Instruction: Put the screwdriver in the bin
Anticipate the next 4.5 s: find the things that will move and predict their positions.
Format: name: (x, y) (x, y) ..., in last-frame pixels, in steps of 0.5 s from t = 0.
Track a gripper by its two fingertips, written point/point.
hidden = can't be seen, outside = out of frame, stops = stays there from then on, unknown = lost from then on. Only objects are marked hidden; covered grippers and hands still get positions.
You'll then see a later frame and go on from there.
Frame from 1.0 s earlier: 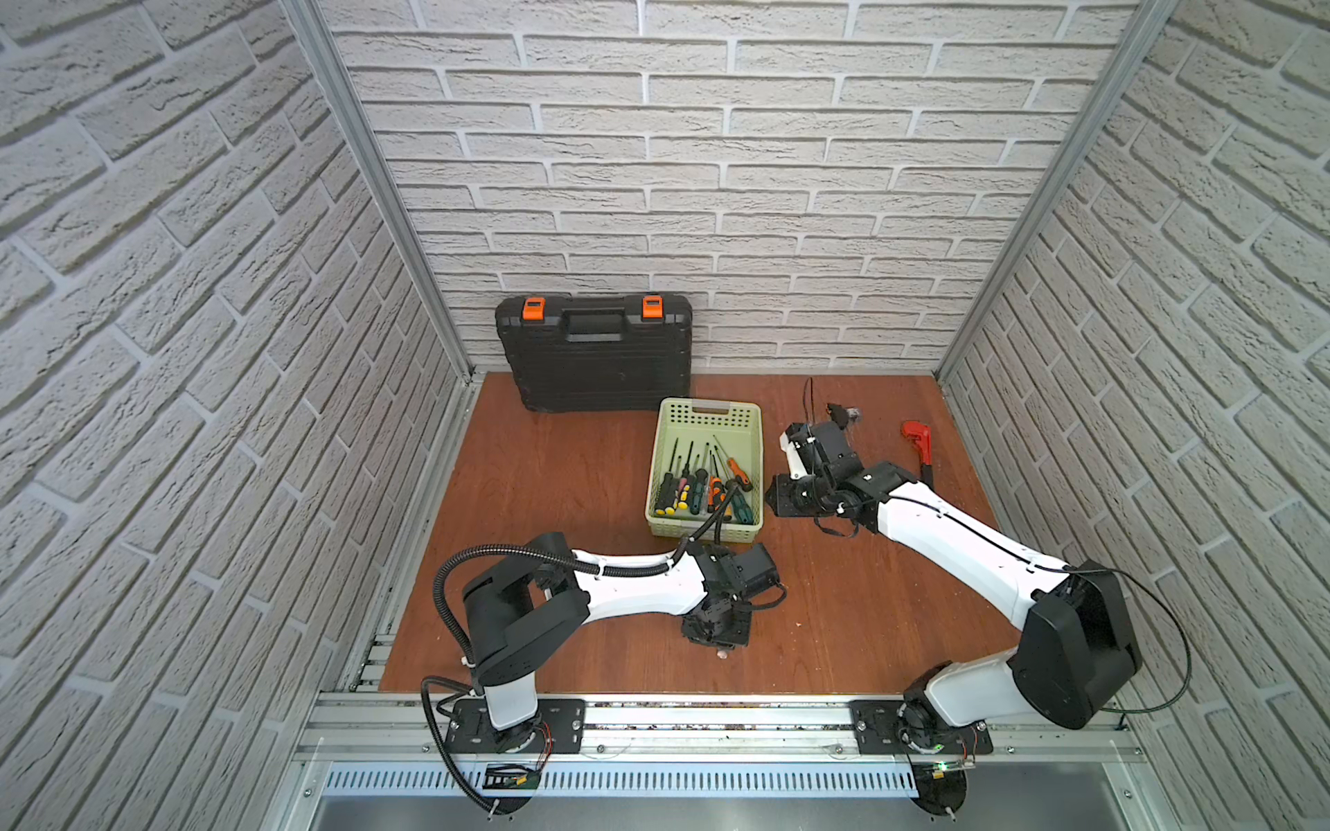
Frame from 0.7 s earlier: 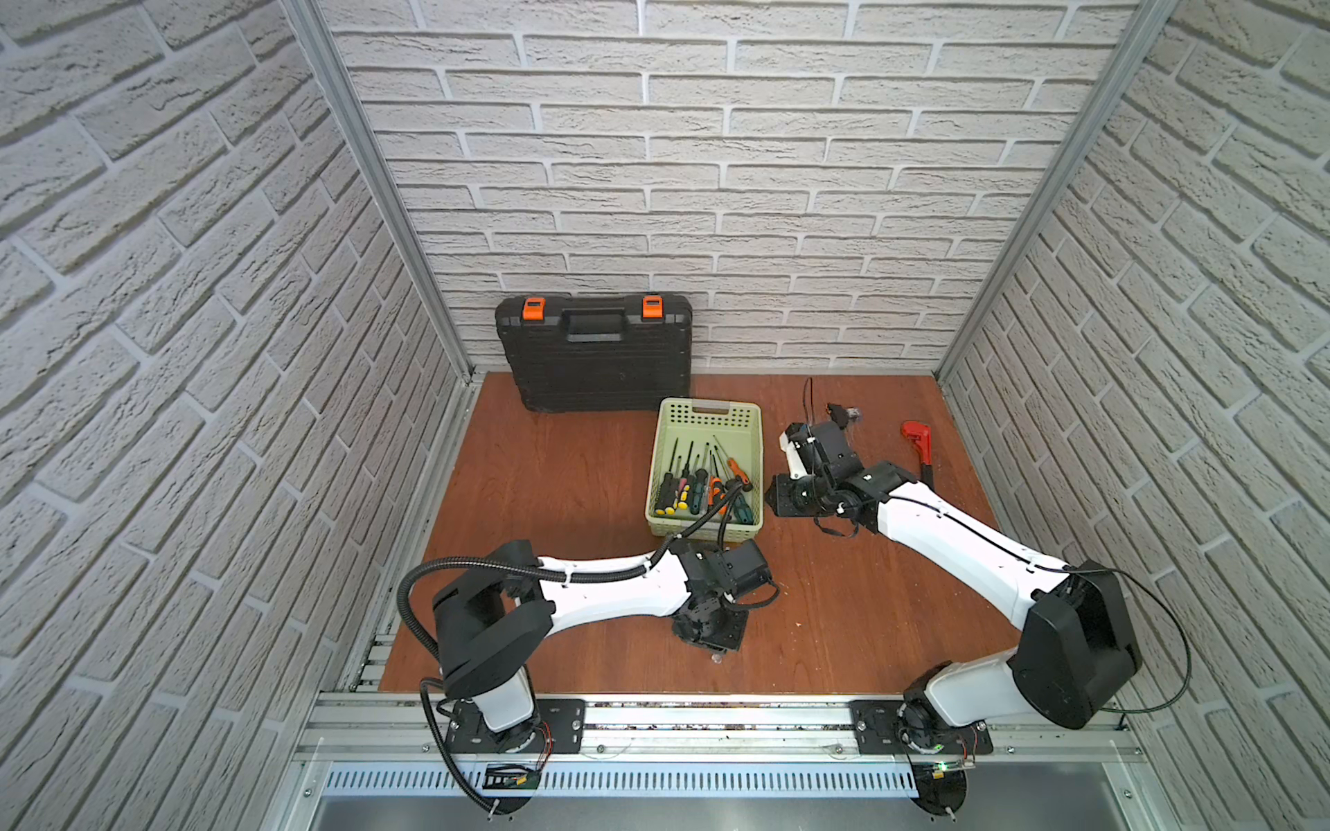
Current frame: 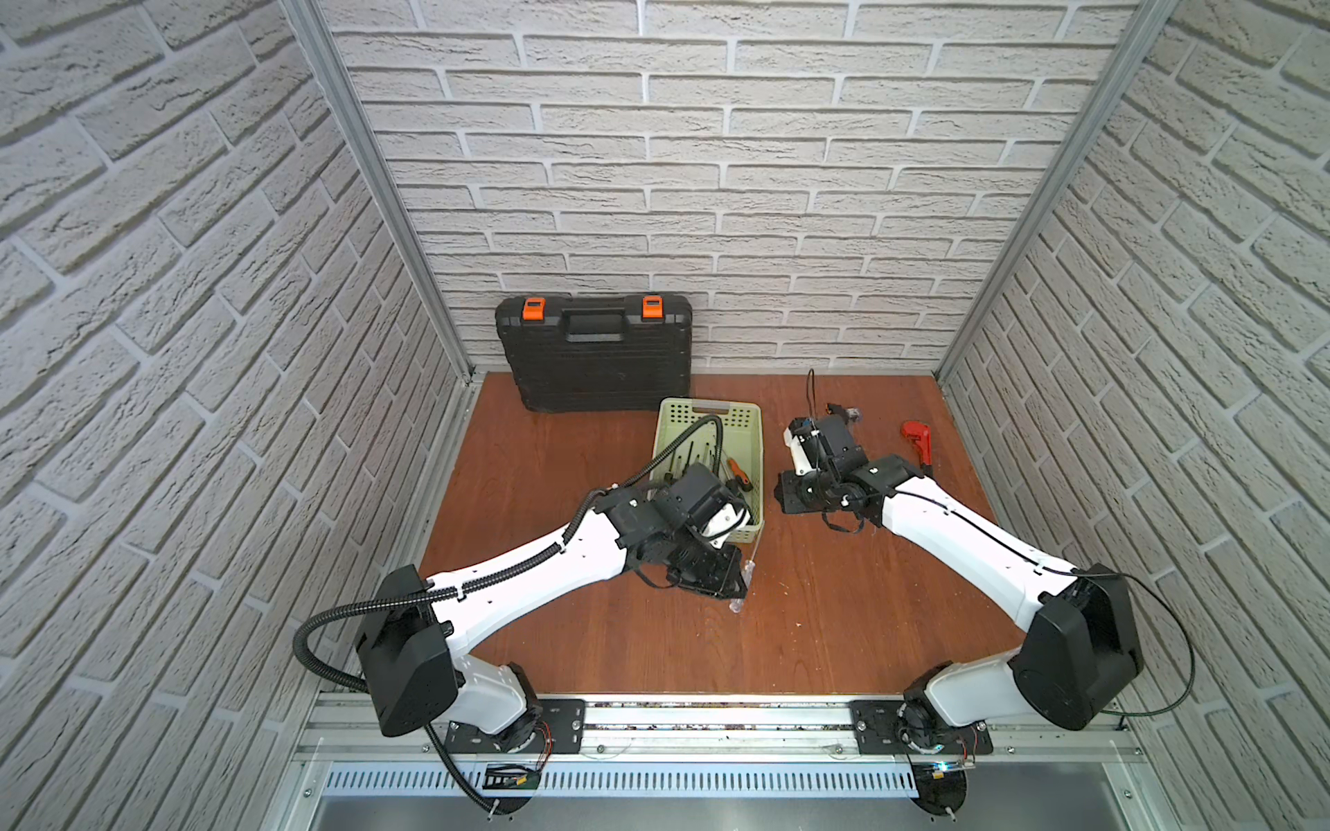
clear-handled screwdriver: (744, 580) hidden hidden hidden hidden (723, 486) stops
robot's left gripper: (737, 594)/(744, 595) (743, 489)/(750, 489) (733, 500)/(740, 499) (734, 500)/(744, 499) (725, 474)/(748, 473) (603, 471)/(650, 462) (503, 470)/(555, 454) (503, 487)/(553, 483) stops
robot's right gripper: (777, 493)/(791, 492) (778, 476)/(792, 475) (777, 484)/(790, 483) (776, 487)/(790, 486) (777, 488)/(790, 487) (786, 478)/(803, 476) (806, 445)/(857, 434) (843, 479)/(895, 474) (839, 497)/(887, 496) (832, 489)/(878, 487)

